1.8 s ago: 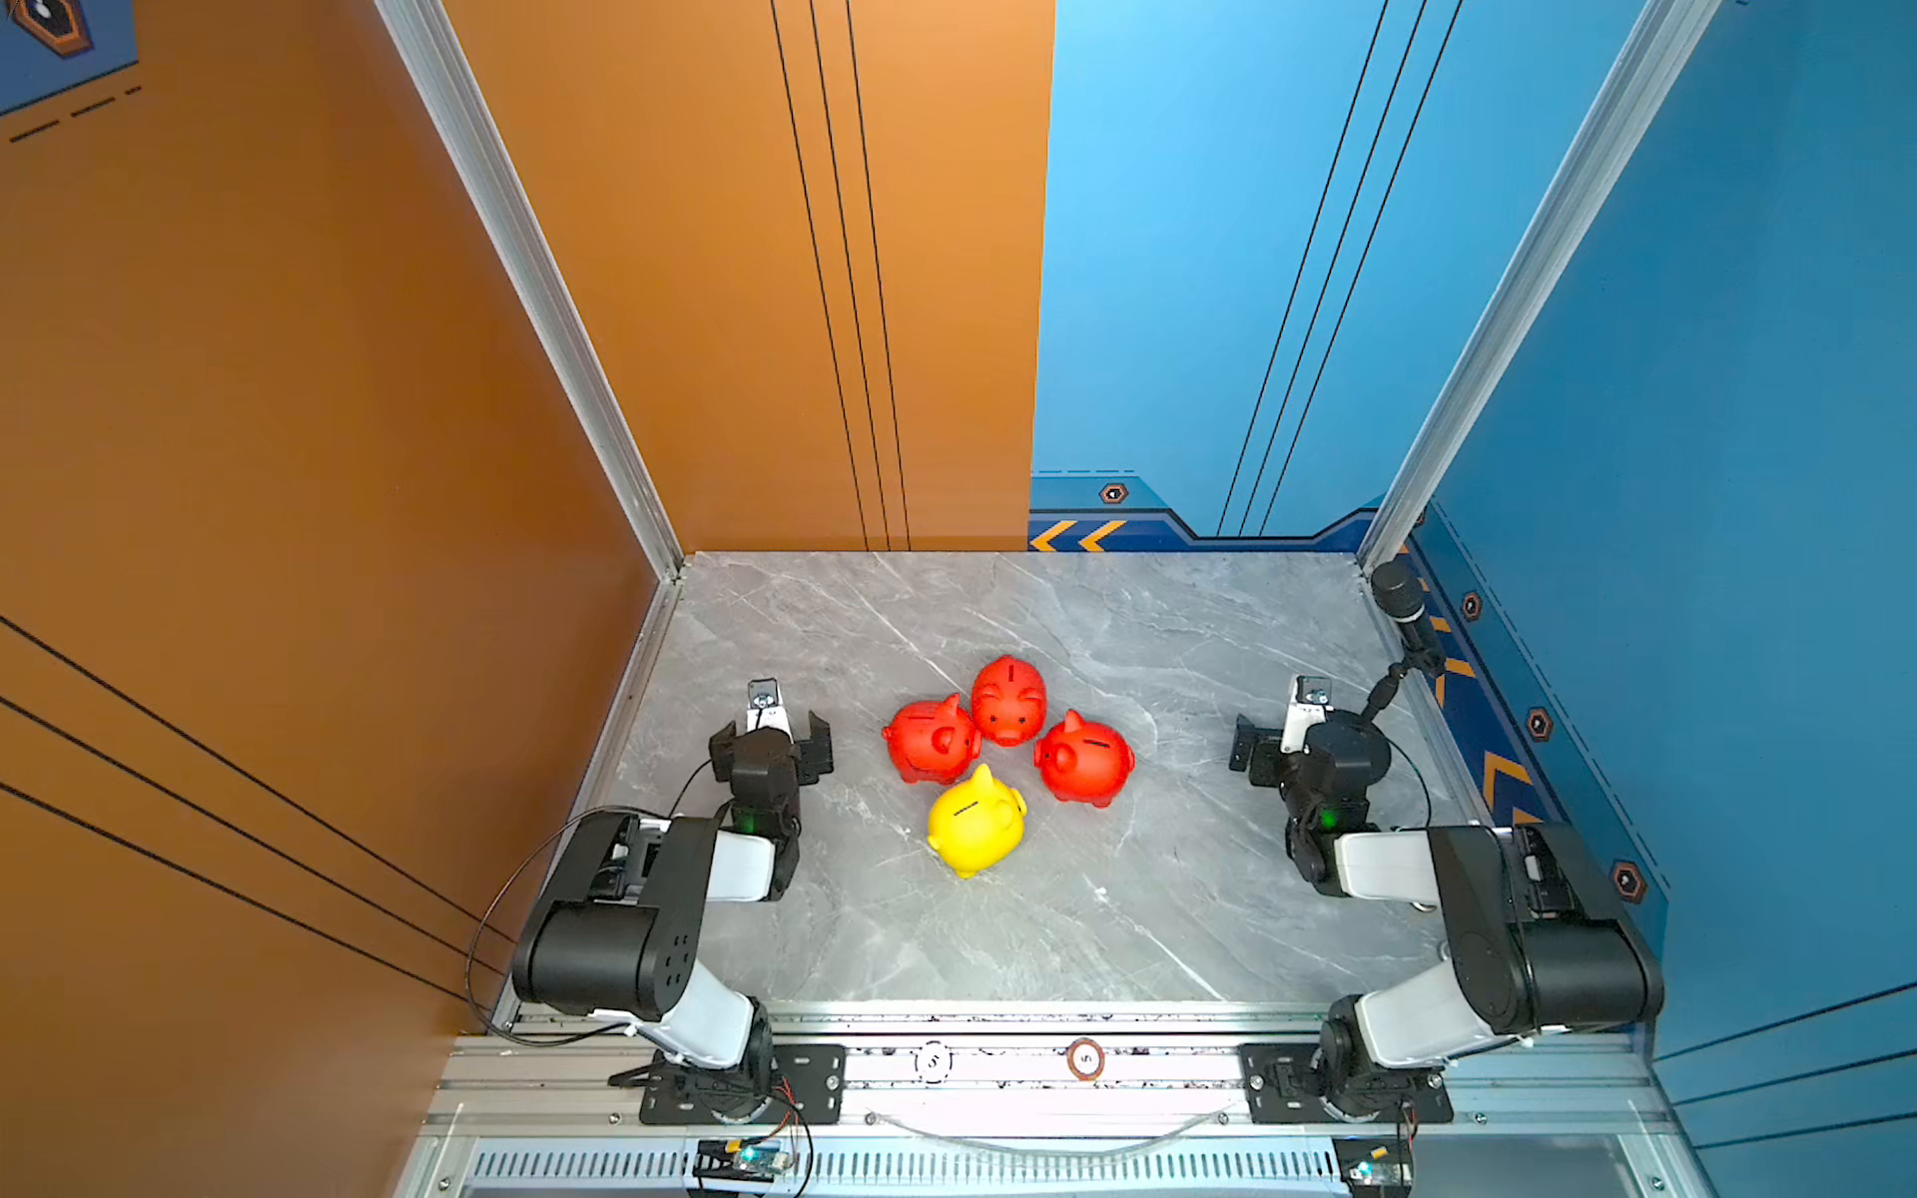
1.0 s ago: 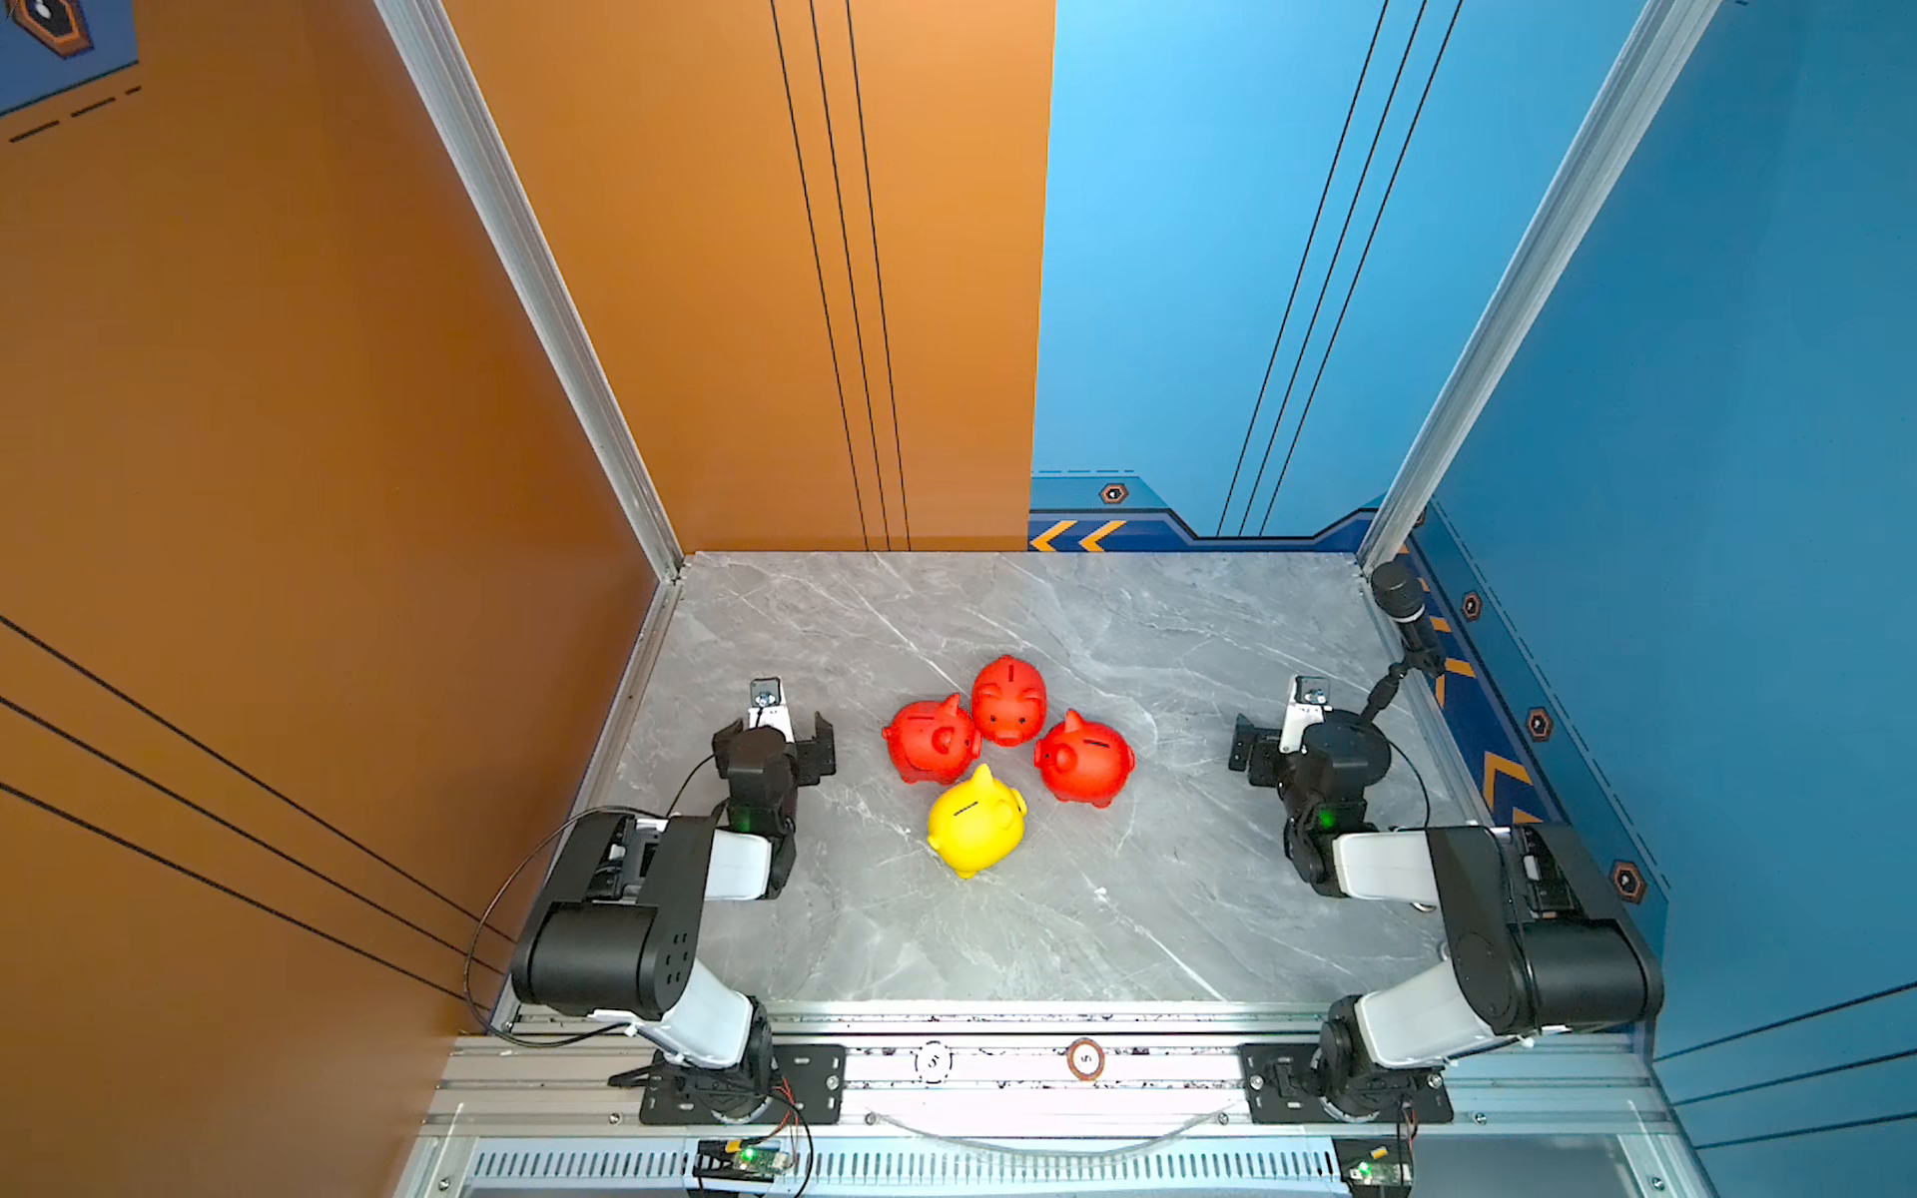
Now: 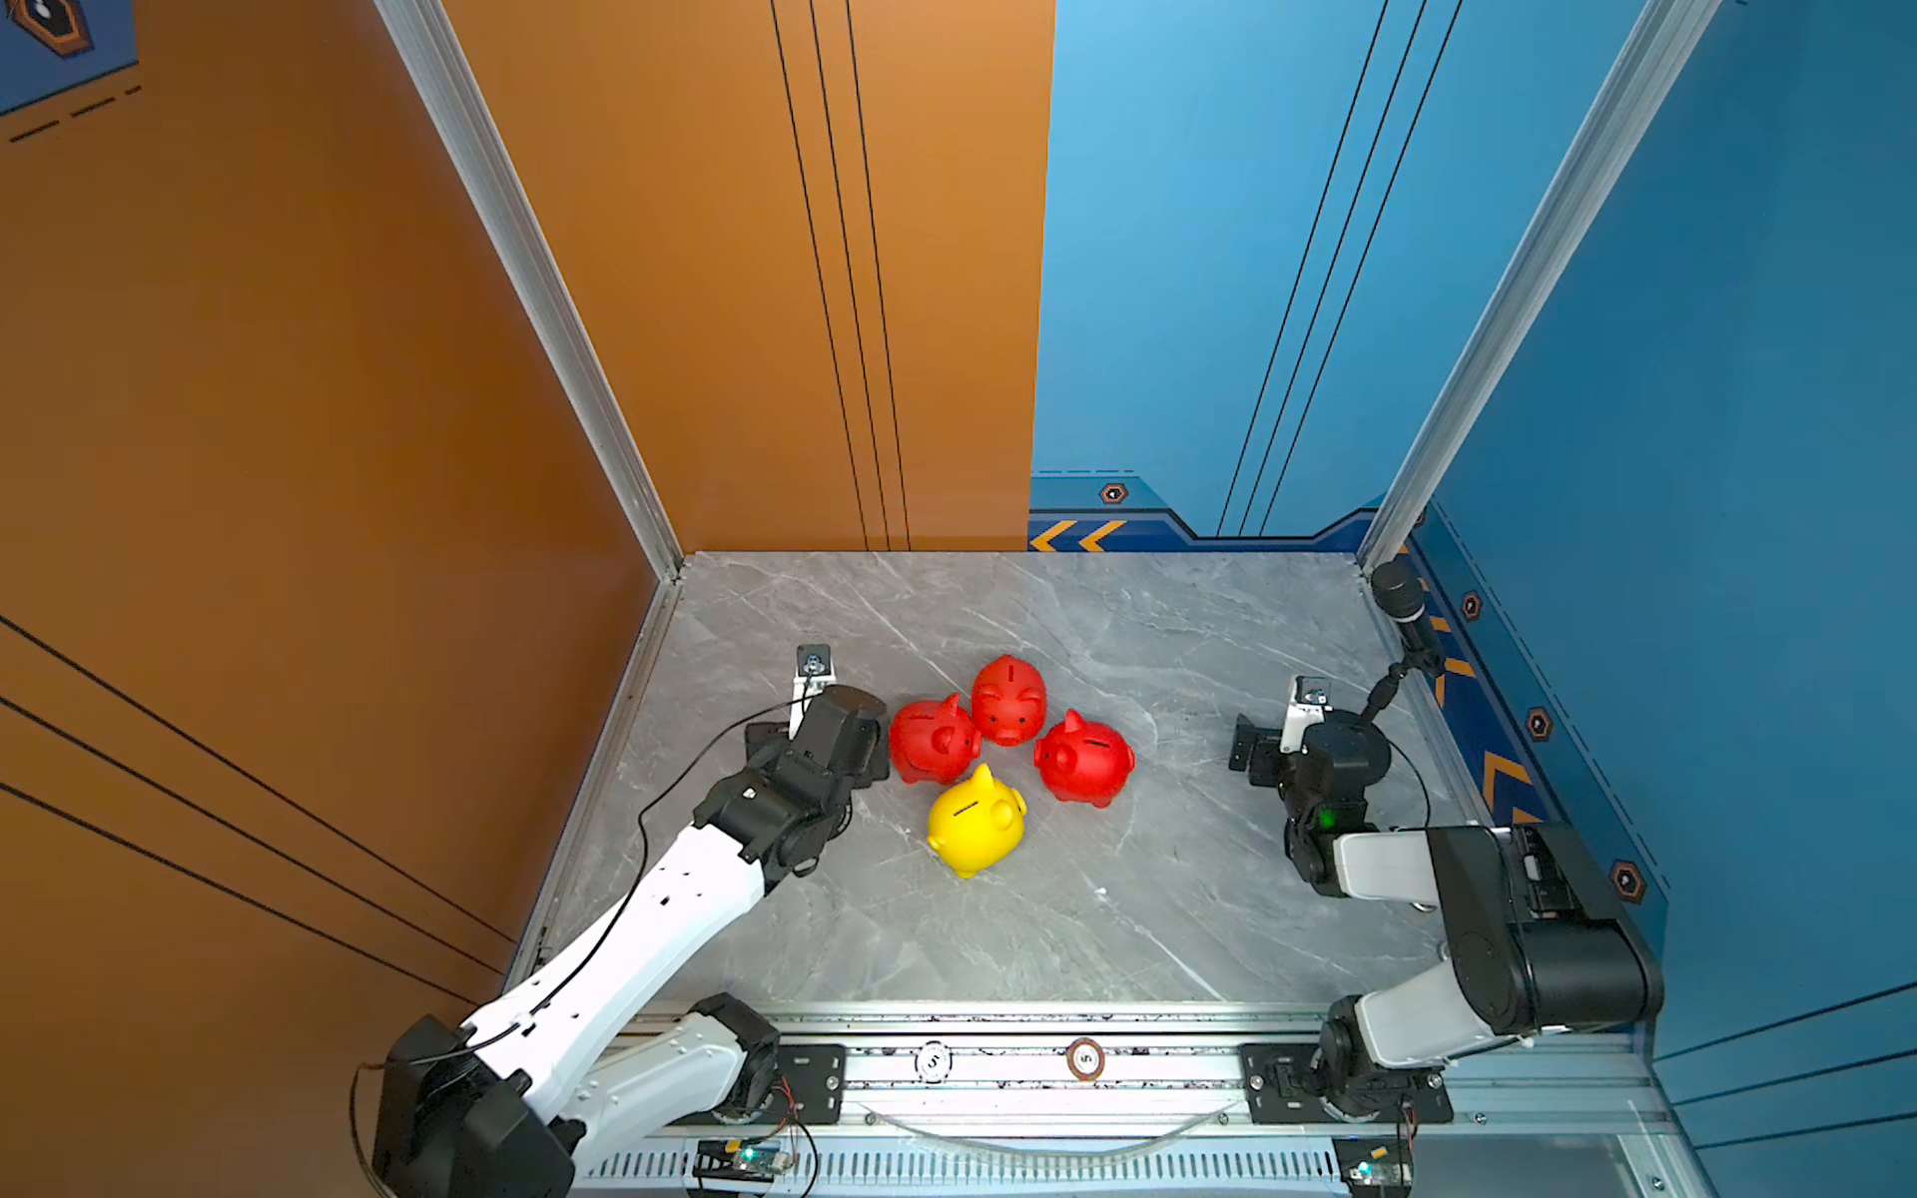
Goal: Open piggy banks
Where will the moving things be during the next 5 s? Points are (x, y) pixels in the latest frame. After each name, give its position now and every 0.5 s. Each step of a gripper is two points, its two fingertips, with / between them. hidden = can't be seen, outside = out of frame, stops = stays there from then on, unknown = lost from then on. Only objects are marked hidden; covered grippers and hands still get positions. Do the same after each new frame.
yellow piggy bank: (977, 821) (977, 821) (977, 824) (964, 828) (952, 832) (943, 831) (939, 833) (944, 876) (948, 925) stops
robot's left gripper: (774, 725)/(859, 719) (883, 797)/(959, 819) (927, 804)/(1003, 826) (944, 773)/(1022, 791) (873, 803)/(953, 826) (796, 816)/(885, 815) (764, 842)/(851, 826) (790, 844)/(872, 828) (833, 848)/(911, 832) (824, 848)/(899, 825) (815, 854)/(889, 828)
robot's right gripper: (1242, 718)/(1317, 724) (1239, 716)/(1315, 722) (1180, 696)/(1260, 695) (1148, 740)/(1225, 730) (1135, 748)/(1209, 735) (1013, 809)/(1067, 768) (928, 810)/(972, 775) (941, 855)/(978, 821) (969, 925)/(1007, 869) (1013, 1000)/(1033, 916) (964, 981)/(978, 894)

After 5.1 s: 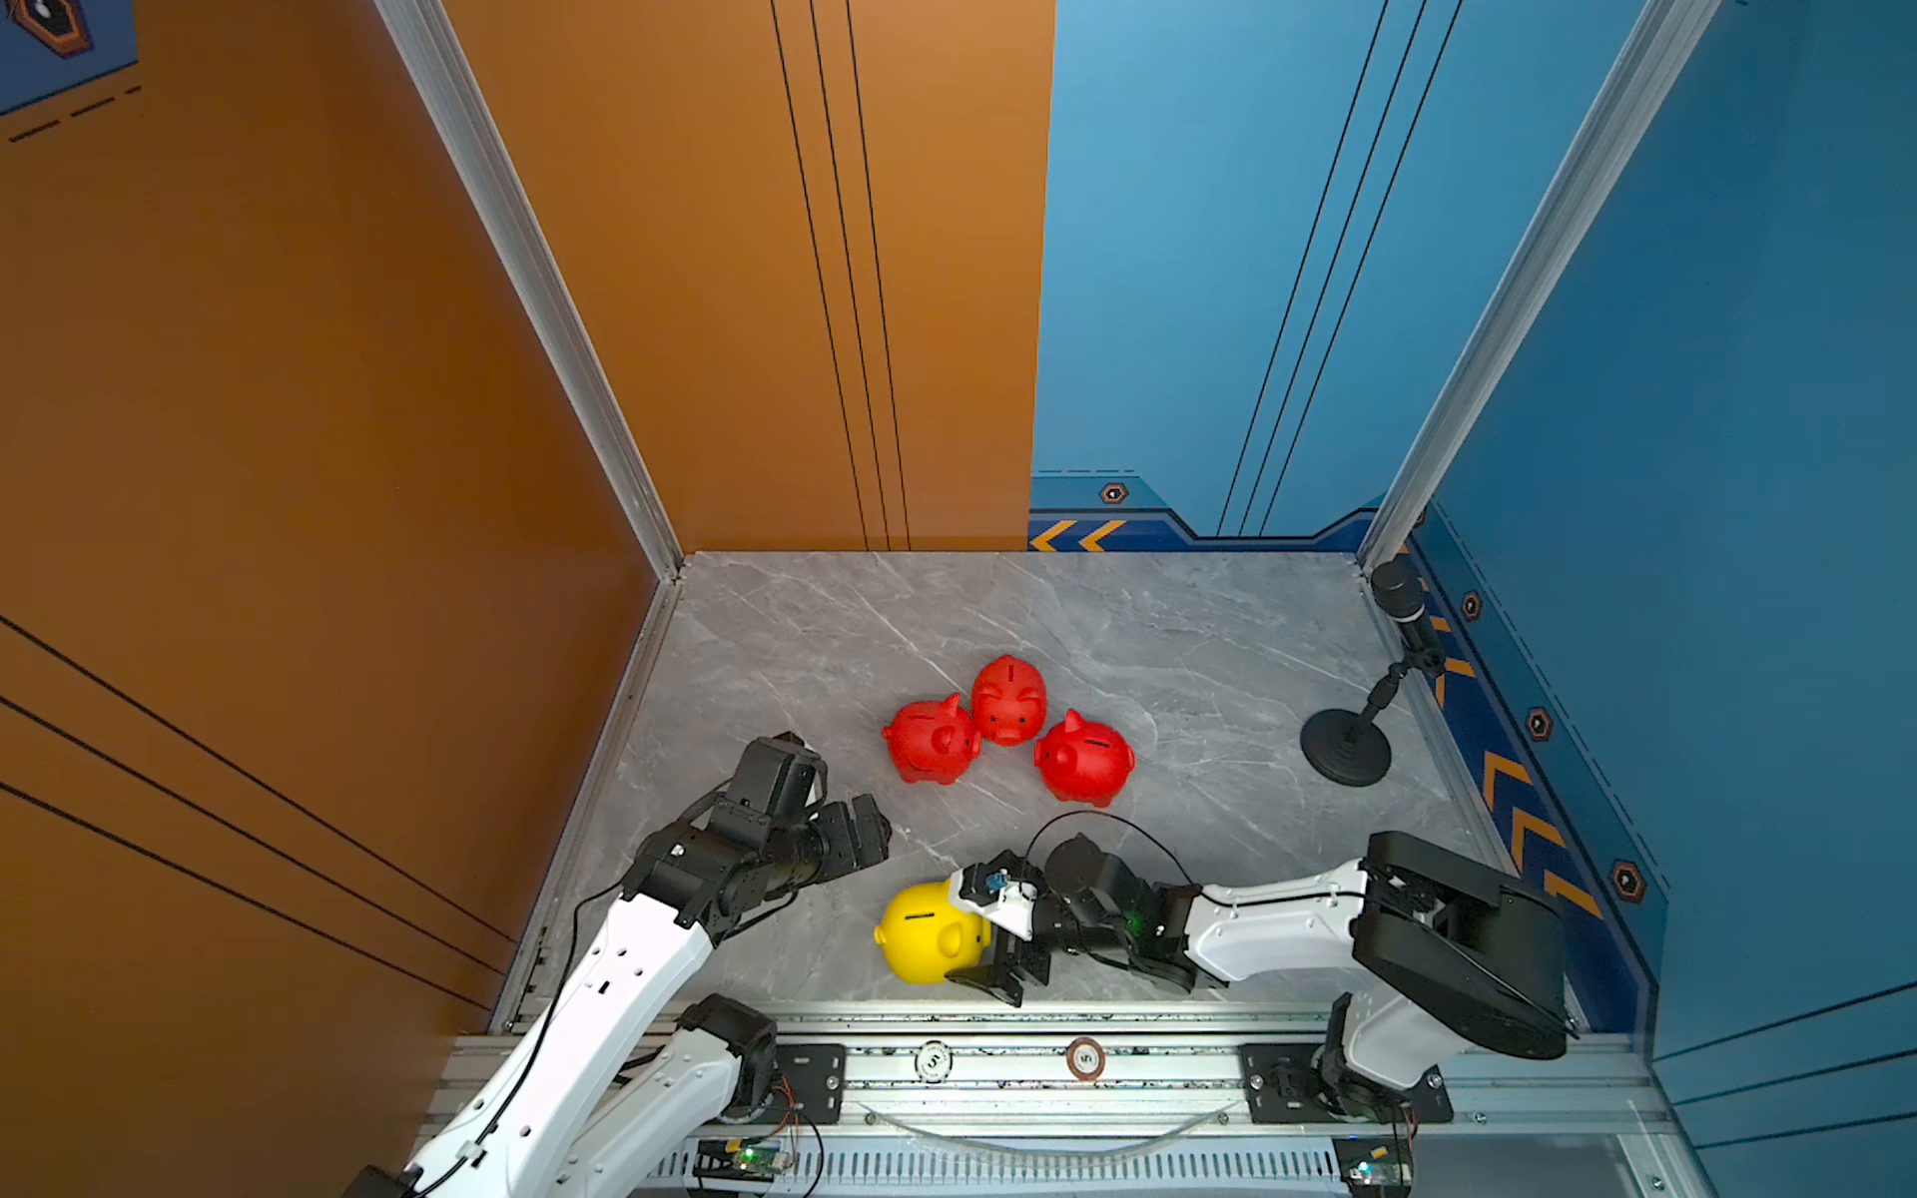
yellow piggy bank: (931, 931) (898, 891) (884, 872) (884, 872) (885, 891) (887, 908) (896, 909) (912, 906) (928, 903) (944, 893) (948, 882)
robot's left gripper: (814, 855)/(888, 828) (795, 853)/(867, 819) (785, 856)/(854, 815) (804, 859)/(865, 810) (831, 860)/(890, 811) (912, 818)/(974, 783) (837, 787)/(908, 753) (777, 891)/(857, 851) (849, 891)/(924, 853) (943, 805)/(1014, 778) (885, 834)/(962, 815)
robot's right gripper: (950, 975)/(965, 888) (909, 945)/(932, 862) (904, 921)/(942, 846) (929, 835)/(978, 777) (925, 869)/(973, 808) (958, 921)/(1002, 851) (979, 918)/(1027, 850) (985, 852)/(1040, 798) (1015, 851)/(1071, 801) (1051, 854)/(1114, 814) (1020, 907)/(1080, 858)

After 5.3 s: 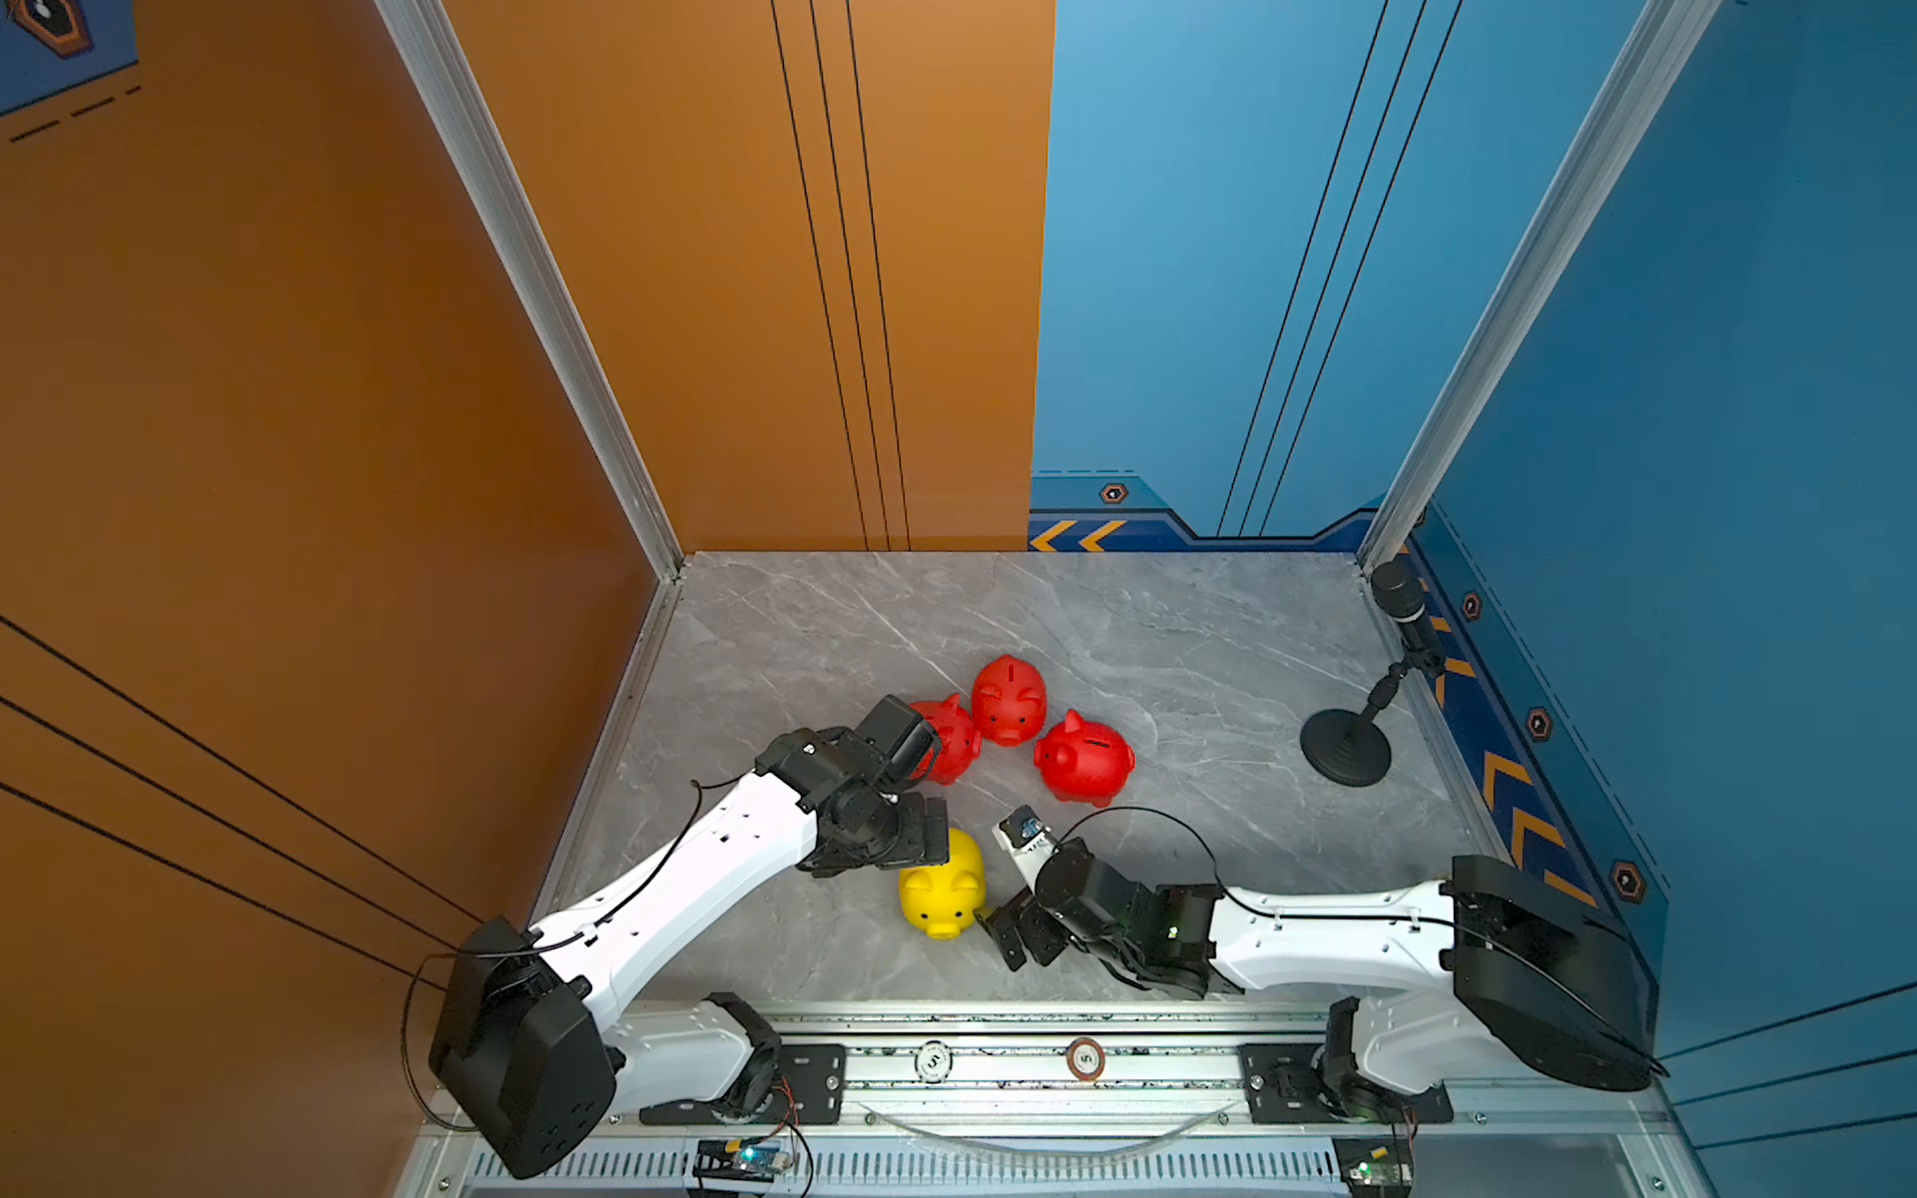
yellow piggy bank: (940, 881) (940, 882) (940, 884) (937, 884) (951, 891) (997, 904) (1045, 917) stops
robot's left gripper: (858, 858)/(940, 848) (894, 848)/(977, 857) (896, 860)/(980, 873) (896, 866)/(979, 882) (906, 874)/(975, 887) (996, 888)/(1042, 897) (993, 890)/(1067, 897) (1002, 881)/(1081, 912) (1003, 892)/(1081, 936) (1007, 901)/(1079, 955) (1008, 907)/(1064, 953)
robot's right gripper: (978, 913)/(1037, 861) (1027, 873)/(1089, 833) (1058, 846)/(1123, 811) (1061, 851)/(1125, 812) (1065, 853)/(1129, 813) (1093, 831)/(1160, 794) (1101, 835)/(1168, 801) (1129, 842)/(1202, 824) (1137, 863)/(1213, 851) stops

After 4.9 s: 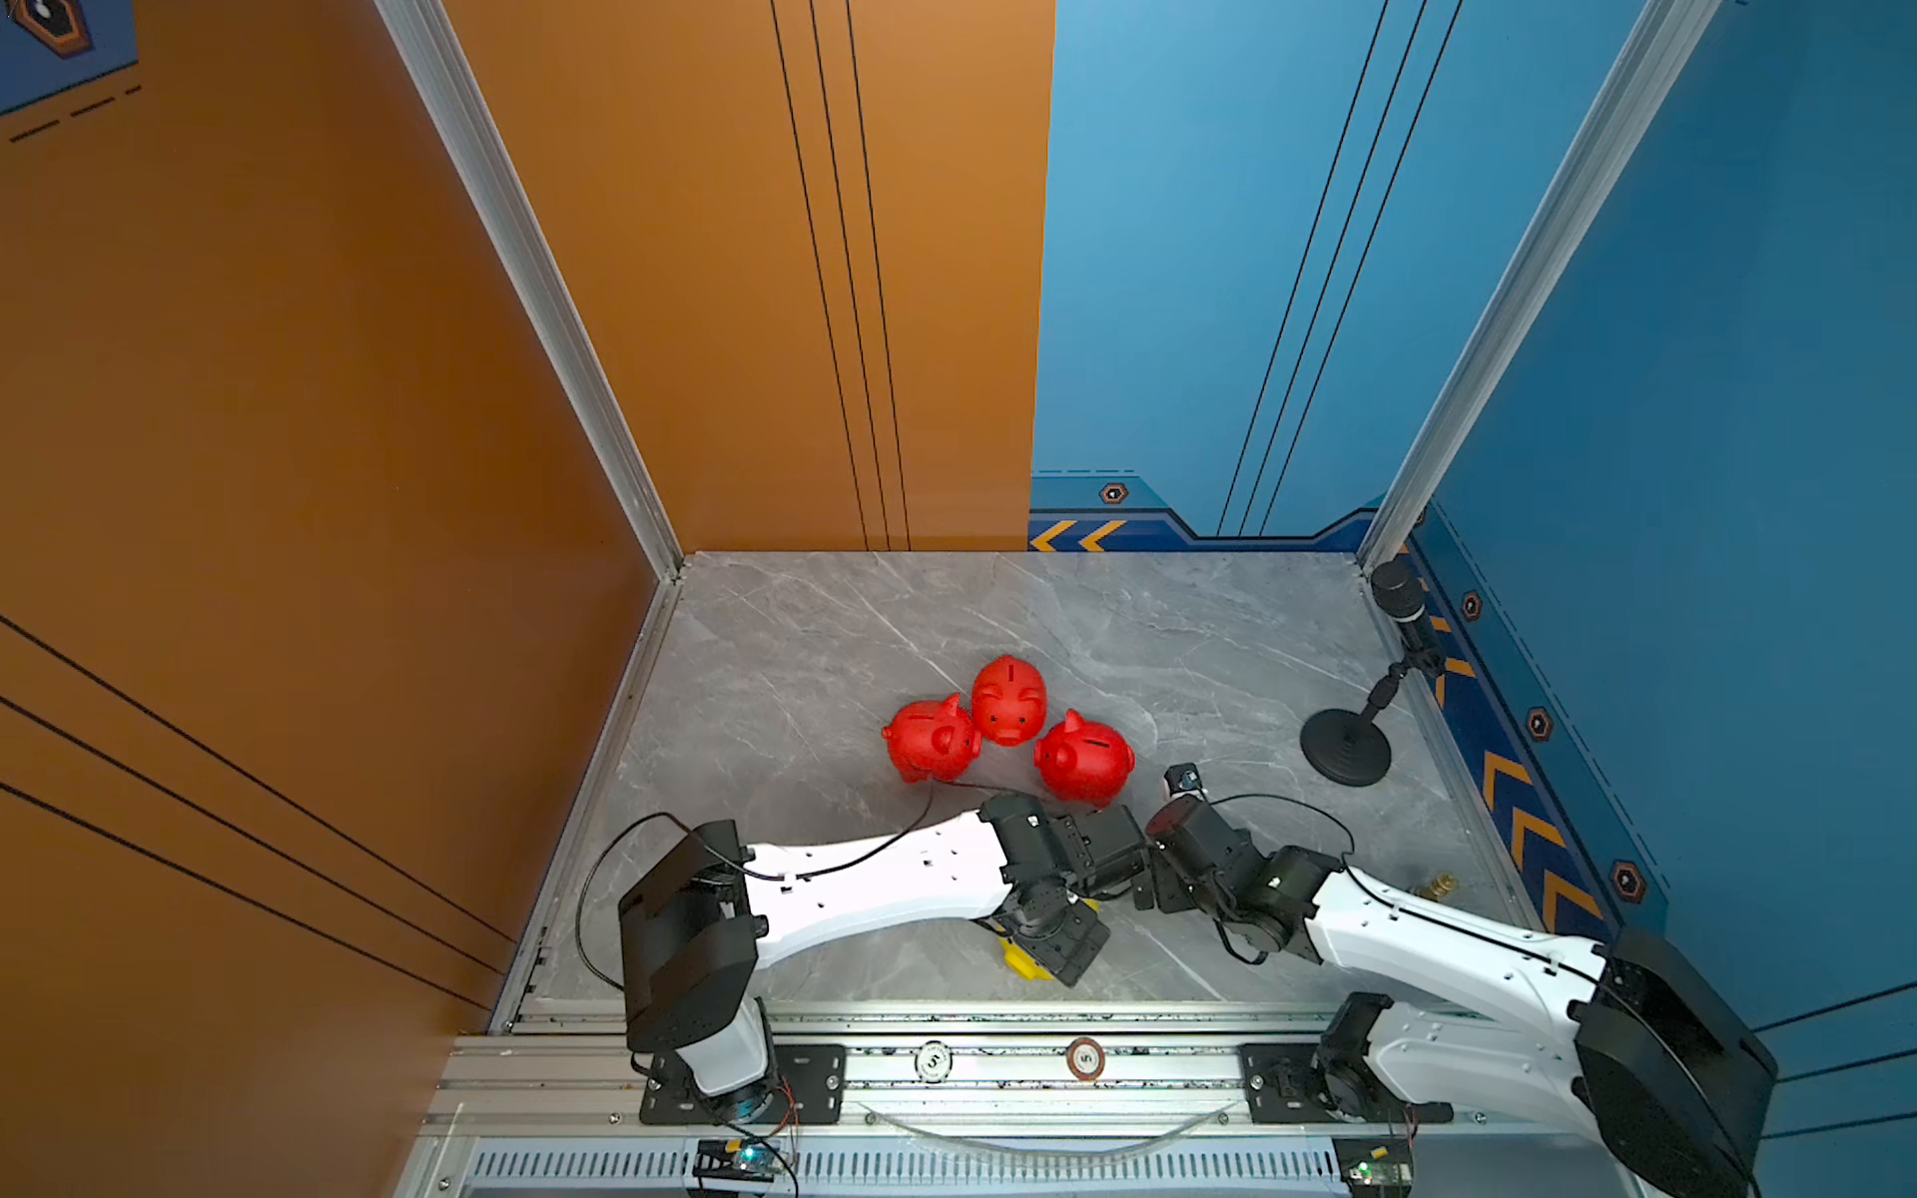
yellow piggy bank: (1045, 928) (1038, 911) (1042, 907) (1014, 898) (1009, 896) (1001, 889) (993, 882) stops
robot's left gripper: (1010, 905)/(1074, 958) (990, 906)/(1049, 934) (996, 906)/(1061, 912) (966, 895)/(1031, 892) (968, 890)/(1033, 889) (970, 865)/(1035, 867) (958, 844)/(1022, 842) (963, 835)/(1027, 834) (971, 848)/(1035, 848) (968, 837)/(1028, 832) (949, 840)/(1006, 832)
robot's right gripper: (1134, 863)/(1209, 849) (1127, 858)/(1201, 843) (1111, 851)/(1181, 830) (1102, 853)/(1171, 829) (1068, 888)/(1133, 854) (1048, 898)/(1113, 864) (1036, 893)/(1101, 860) (1051, 869)/(1116, 843) (1054, 875)/(1117, 846) (1050, 882)/(1107, 852) (1049, 875)/(1097, 852)

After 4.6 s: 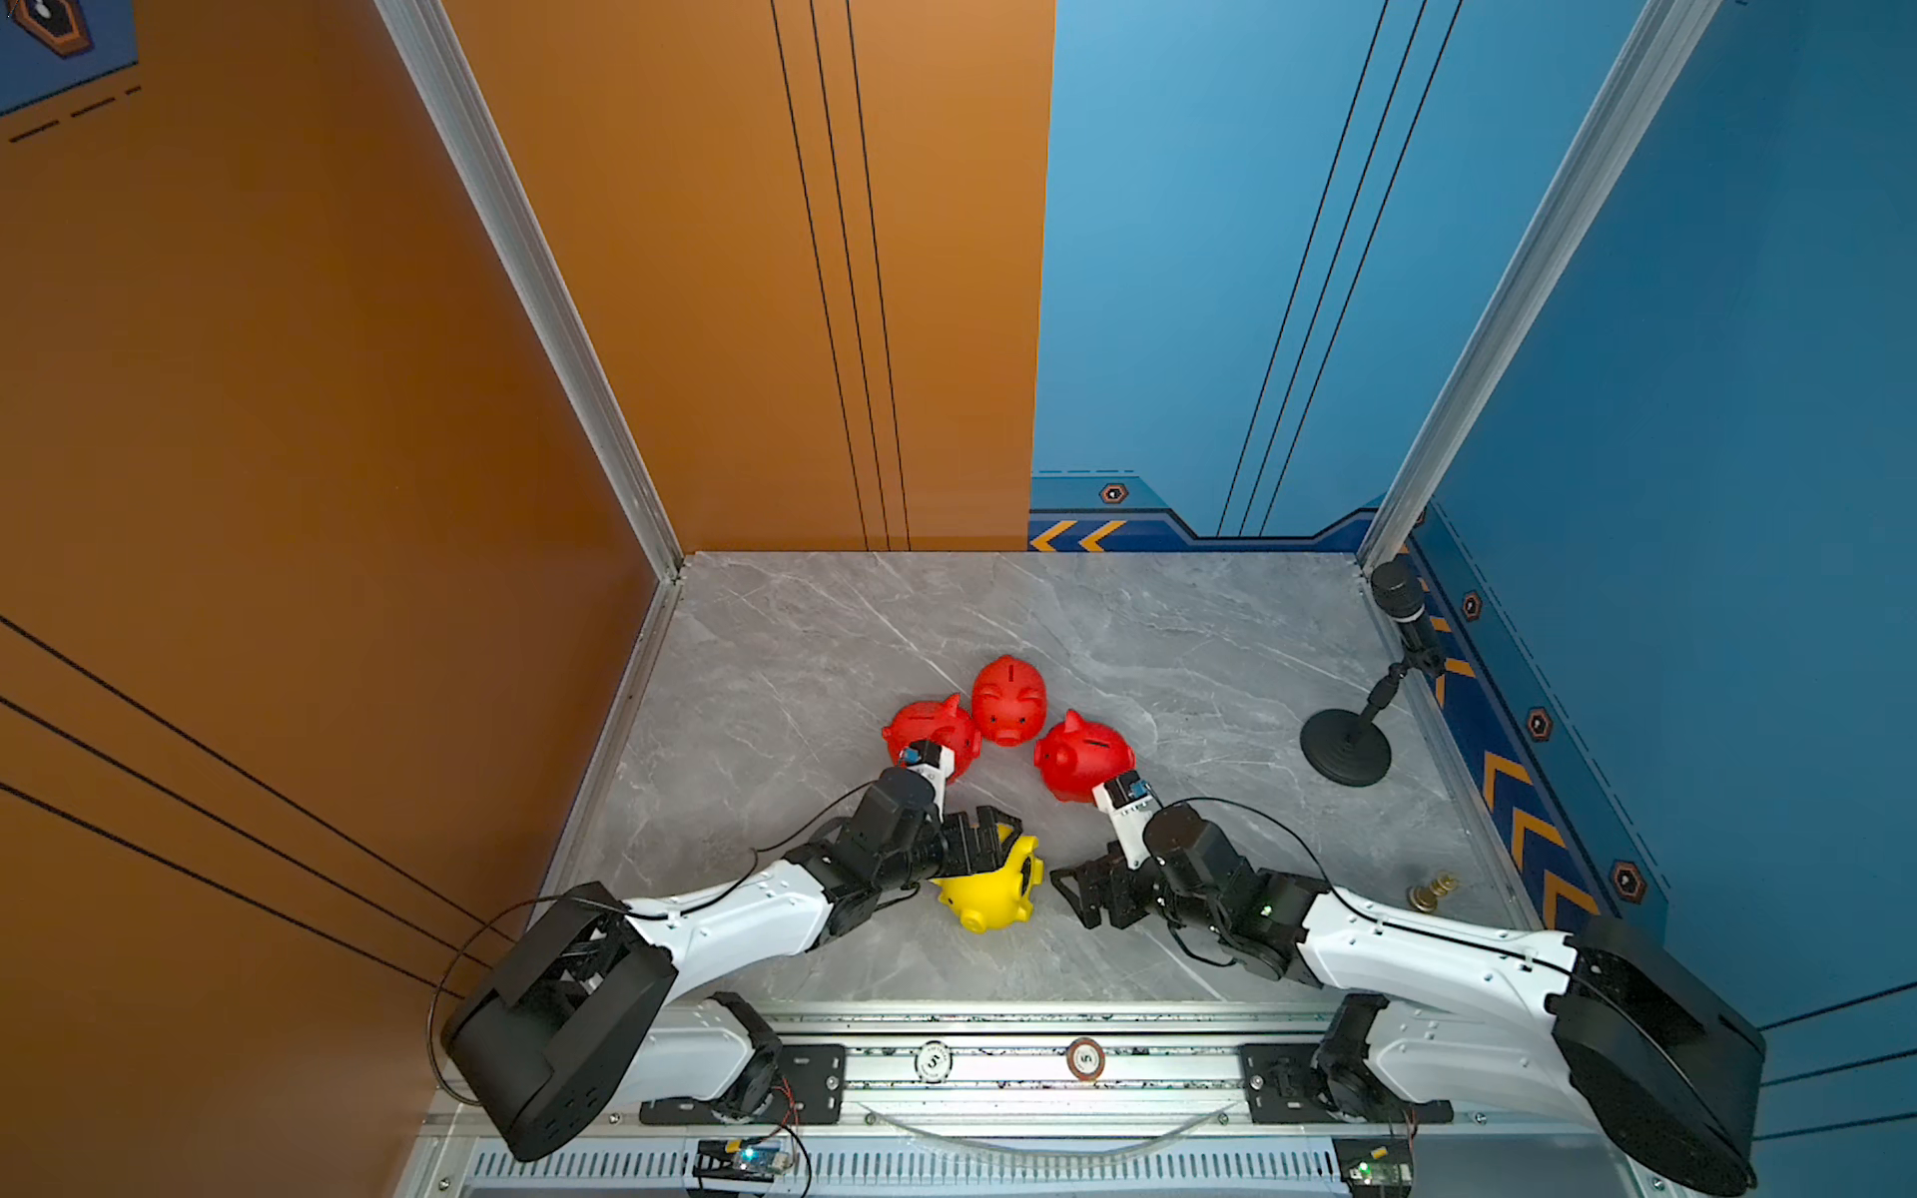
yellow piggy bank: (991, 878) (979, 890) (966, 903) (958, 900) stops
robot's left gripper: (960, 834)/(1018, 827) (949, 841)/(1006, 834) (947, 823)/(1008, 818) (897, 857)/(959, 848) (909, 867)/(967, 858) (924, 864)/(981, 859) (920, 859)/(978, 849) (923, 853)/(975, 837) stops
robot's right gripper: (1053, 877)/(1107, 851) (1045, 877)/(1092, 854) (1029, 907)/(1079, 878) (1005, 925)/(1056, 890) (980, 935)/(1030, 897) (983, 921)/(1027, 890) (1006, 887)/(1040, 865) (1019, 894)/(1045, 876) (1008, 893)/(1027, 876) (995, 914)/(1011, 899) (984, 913)/(998, 900)

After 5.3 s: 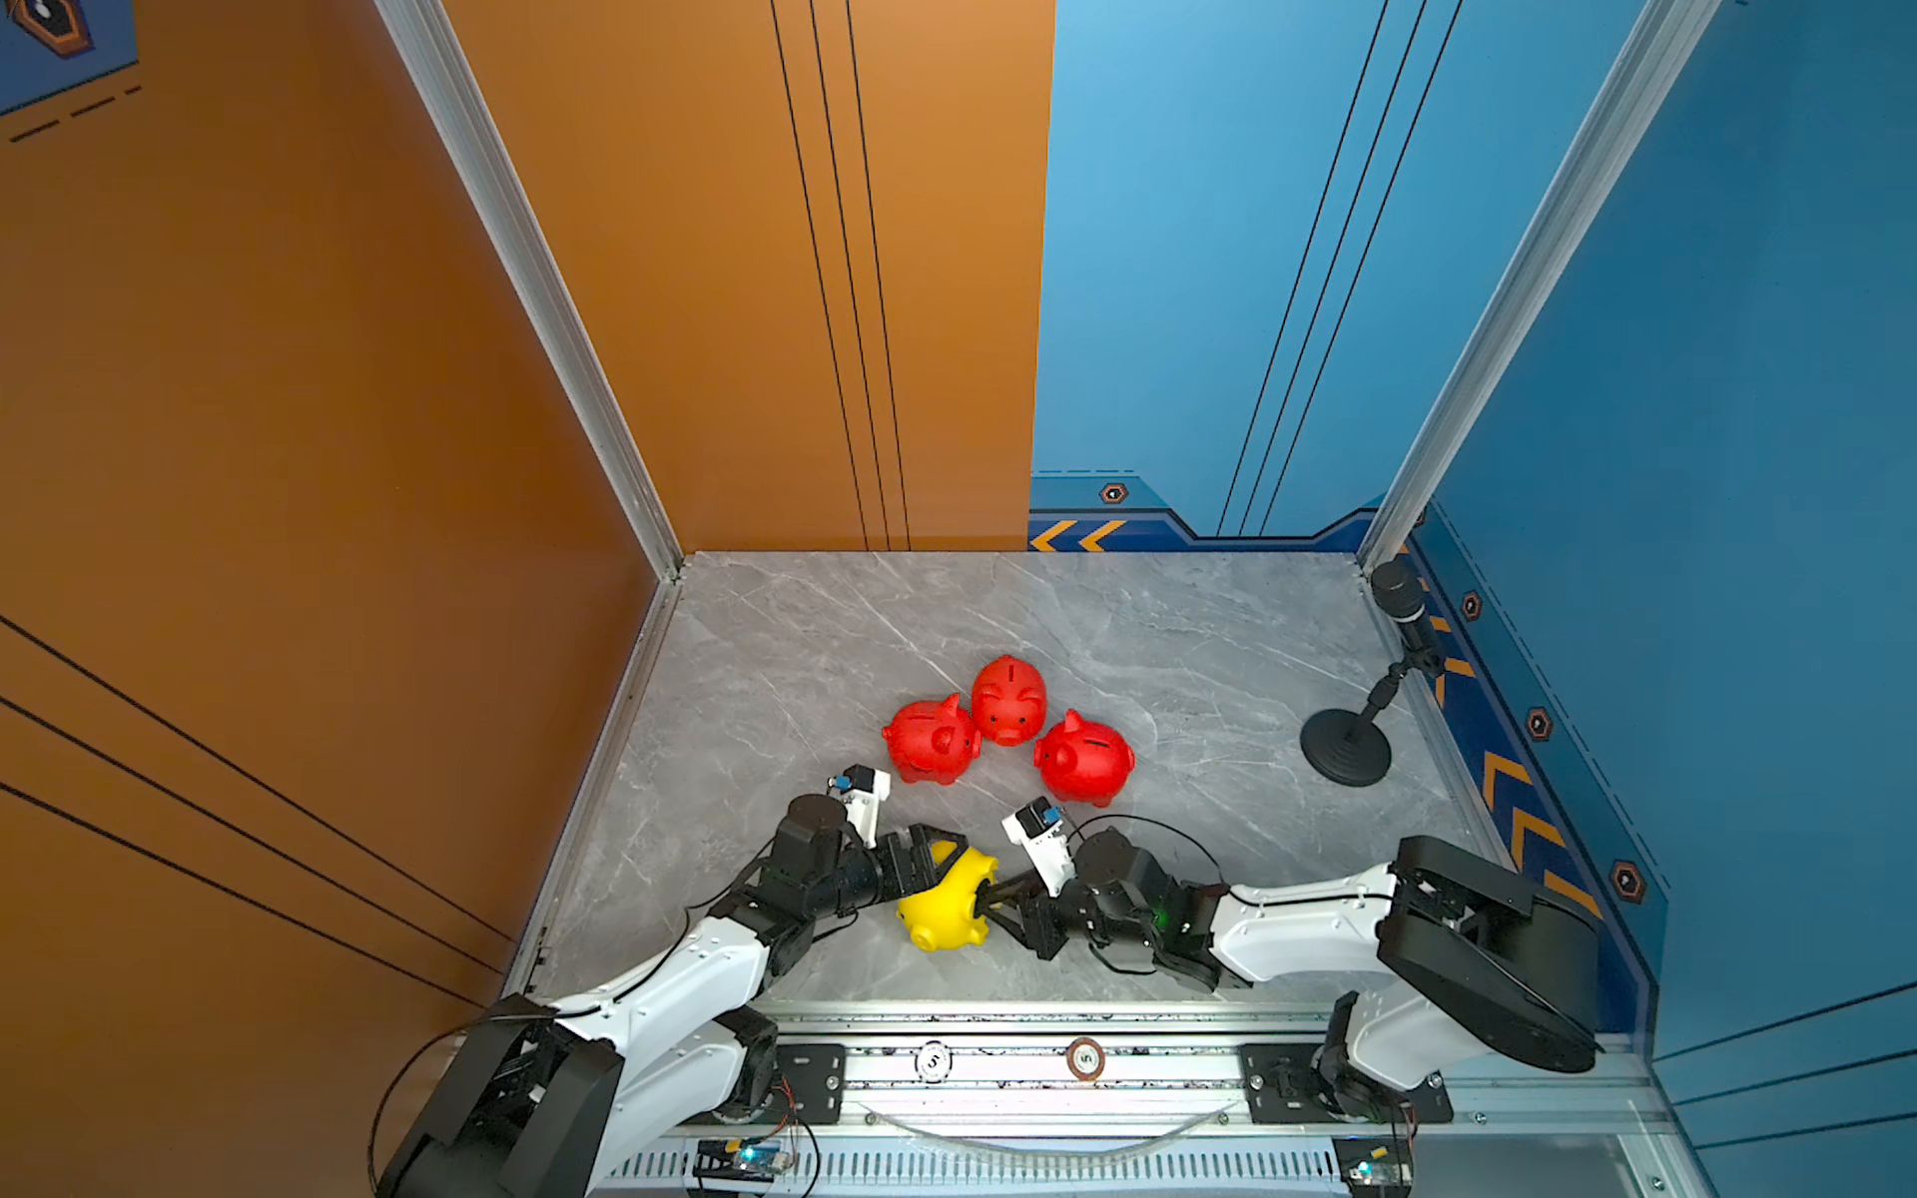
yellow piggy bank: (947, 896) (940, 893) (940, 890) (943, 885) (933, 881) (939, 871) (952, 863) (962, 863) (973, 863) (984, 864) (991, 872)
robot's left gripper: (918, 860)/(965, 845) (917, 858)/(965, 844) (916, 856)/(967, 842) (913, 851)/(967, 837) (913, 854)/(962, 840) (918, 844)/(967, 830) (932, 835)/(981, 824) (952, 838)/(1001, 828) (961, 837)/(1008, 826) stops
robot's right gripper: (980, 905)/(993, 894) (974, 898)/(985, 890) (975, 892)/(984, 885) (973, 889)/(978, 885) (959, 891)/(962, 888) (964, 878)/(966, 877) (977, 870)/(978, 869) (995, 884)/(996, 883) (1004, 883)/(1005, 882) (1012, 884)/(1014, 882) (1017, 892)/(1019, 890)

